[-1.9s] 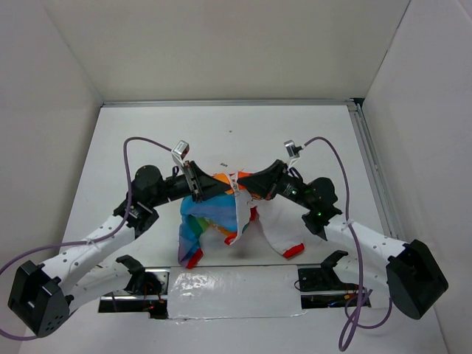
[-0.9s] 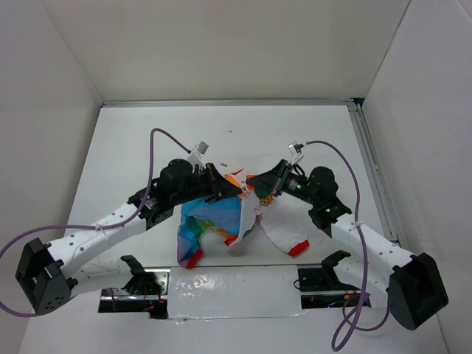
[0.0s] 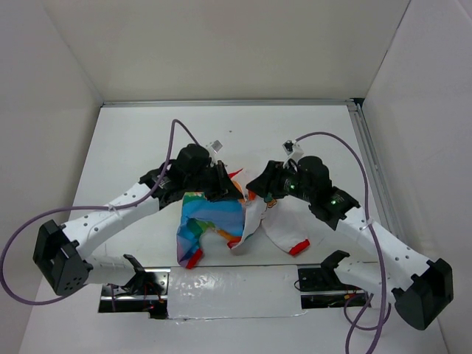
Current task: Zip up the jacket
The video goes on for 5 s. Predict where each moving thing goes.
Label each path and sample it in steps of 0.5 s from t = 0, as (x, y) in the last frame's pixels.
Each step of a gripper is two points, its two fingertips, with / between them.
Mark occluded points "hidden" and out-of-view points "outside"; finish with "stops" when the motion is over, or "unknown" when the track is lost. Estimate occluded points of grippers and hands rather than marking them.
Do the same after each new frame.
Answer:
robot's left gripper: (242, 196)/(242, 196) (241, 195)/(241, 195) (240, 198)/(240, 198) (240, 197)/(240, 197) (241, 195)/(241, 195) (241, 196)/(241, 196) (242, 198)/(242, 198) (247, 201)/(247, 201) (250, 205)/(250, 205) (243, 213)/(243, 213) (242, 212)/(243, 212)
robot's right gripper: (247, 185)/(259, 185) (249, 204)/(266, 197) (241, 214)/(257, 207) (235, 209)/(250, 206) (242, 204)/(246, 204) (245, 204)/(245, 204) (250, 206)/(250, 206) (255, 204)/(255, 204) (258, 206)/(258, 206) (251, 217)/(251, 217) (250, 212)/(250, 212)

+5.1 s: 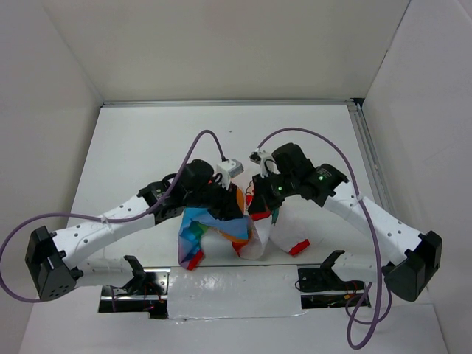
rainbow and white child's jacket: (242, 216) (240, 216) (240, 216) (240, 216) (240, 216) (240, 215) (240, 215) (240, 216) (242, 210) (247, 193) (249, 189)
robot's left gripper: (239, 212)/(243, 215) (223, 215)/(242, 226) (223, 198)/(243, 217) (223, 194)/(238, 214) (234, 199)/(241, 209) (239, 205)/(239, 205) (217, 204)/(239, 218) (224, 238)/(245, 229) (204, 247)/(220, 234) (217, 176)/(224, 171) (206, 197)/(222, 187)
robot's right gripper: (249, 211)/(249, 211) (248, 210)/(248, 210) (246, 210)/(246, 210) (247, 210)/(247, 210) (246, 210)/(246, 210) (247, 206)/(247, 206) (248, 203)/(248, 203) (248, 210)/(248, 210) (249, 224)/(249, 224) (243, 217)/(243, 217) (230, 196)/(230, 196)

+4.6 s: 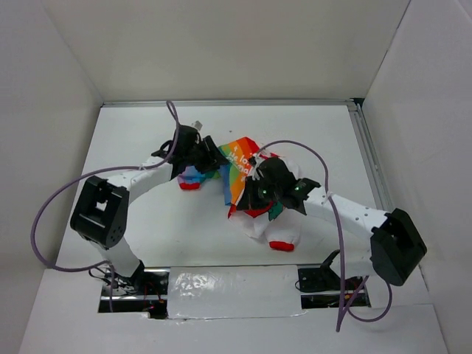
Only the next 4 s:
robot's left gripper: (218, 167)/(228, 162) (210, 202)/(224, 191) (224, 201)/(233, 191) (231, 194)/(231, 194) (230, 194)/(230, 194) (226, 202)/(226, 202) (211, 215)/(211, 215) (199, 228)/(213, 220) (176, 194)/(196, 180)
robot's right gripper: (238, 208)/(238, 208) (228, 199)/(228, 199) (231, 201)/(231, 201) (231, 204)/(231, 204) (236, 196)/(236, 196) (244, 189)/(244, 189) (270, 150)/(270, 150) (266, 130)/(288, 133) (316, 130)/(340, 143)

